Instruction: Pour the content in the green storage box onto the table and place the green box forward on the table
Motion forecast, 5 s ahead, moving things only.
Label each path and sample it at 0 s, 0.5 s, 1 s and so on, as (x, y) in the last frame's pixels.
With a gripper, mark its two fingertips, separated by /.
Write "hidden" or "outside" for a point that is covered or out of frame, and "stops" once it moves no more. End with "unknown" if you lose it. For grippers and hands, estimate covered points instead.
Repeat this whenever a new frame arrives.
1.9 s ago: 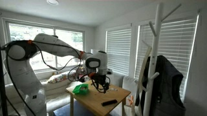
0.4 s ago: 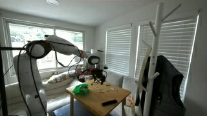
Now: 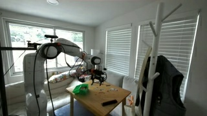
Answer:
green storage box: (81, 89) (81, 89) (81, 89) (81, 89) (81, 89) (81, 89) (82, 89) (84, 89) (88, 87) (95, 88) (102, 90)
pile of small puzzle pieces: (83, 88) (83, 88) (83, 88) (83, 88) (83, 88) (83, 88) (84, 88) (85, 88) (89, 86) (97, 87) (103, 89)
gripper: (100, 86)/(93, 84) (101, 86)/(94, 83) (97, 84)/(90, 82) (91, 82)/(84, 82) (92, 84)/(84, 84) (92, 88)/(86, 87) (90, 88)/(88, 88) (90, 87)/(90, 87) (94, 84)/(94, 84) (101, 85)/(101, 85) (108, 85)/(108, 85)

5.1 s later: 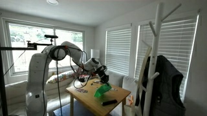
green storage box: (103, 90) (101, 84) (99, 78) (99, 75) (99, 72) (100, 72) (101, 76) (101, 80) (105, 82) (111, 82) (116, 83)
pile of small puzzle pieces: (104, 90) (102, 84) (99, 79) (98, 81) (97, 83) stops
gripper: (109, 85)/(109, 86) (105, 76)/(105, 77) (103, 73)/(103, 74) (104, 73)/(104, 73) (104, 69)/(104, 70) (105, 65)/(105, 65) (107, 72)/(107, 72) (107, 77)/(107, 77) (111, 81)/(111, 81) (114, 80)/(113, 80) (122, 81)/(121, 81)

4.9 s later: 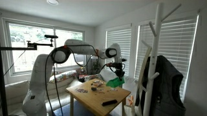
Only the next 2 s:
green storage box: (116, 82) (115, 86) (110, 88) (110, 87) (116, 88)
gripper: (121, 81)/(121, 81) (123, 87)/(123, 86) (117, 90)/(117, 90) (116, 89)/(116, 89) (122, 89)/(122, 89)

